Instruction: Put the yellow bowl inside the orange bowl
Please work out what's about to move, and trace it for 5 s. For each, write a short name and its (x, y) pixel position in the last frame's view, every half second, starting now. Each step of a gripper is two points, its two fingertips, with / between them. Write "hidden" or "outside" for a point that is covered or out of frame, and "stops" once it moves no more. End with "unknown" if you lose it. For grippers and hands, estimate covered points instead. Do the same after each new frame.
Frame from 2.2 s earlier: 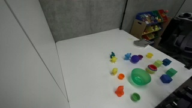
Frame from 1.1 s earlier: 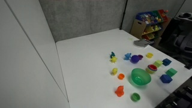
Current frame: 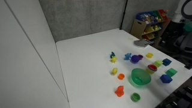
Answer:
gripper: (174, 42)/(164, 45) (167, 44)/(158, 46) (164, 46)/(155, 48) (164, 47)/(155, 49) (164, 48)/(154, 49) (163, 52)/(154, 53) (161, 53)/(152, 54) (159, 54)/(151, 55) (156, 56)/(151, 56) (154, 54)/(153, 54) (158, 55)/(157, 55)

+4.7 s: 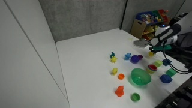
small yellow bowl: (151, 54) (154, 55) (155, 58) (155, 61) (154, 63) (154, 65) (153, 66) (153, 66) stops
gripper: (155, 54)/(154, 54) (158, 56)/(157, 56) (158, 59)/(157, 59) (160, 62)/(159, 62) (159, 64)/(158, 64) (157, 65)/(156, 65) (158, 65)/(155, 65) (161, 62)/(152, 62) (157, 62)/(148, 61) (155, 63)/(146, 63) (156, 66)/(148, 66)

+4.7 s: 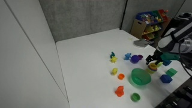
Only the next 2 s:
gripper: (155, 65)/(147, 65) (156, 65)/(148, 64) (160, 59)/(151, 61) (164, 50)/(155, 52) (180, 39)/(170, 43)

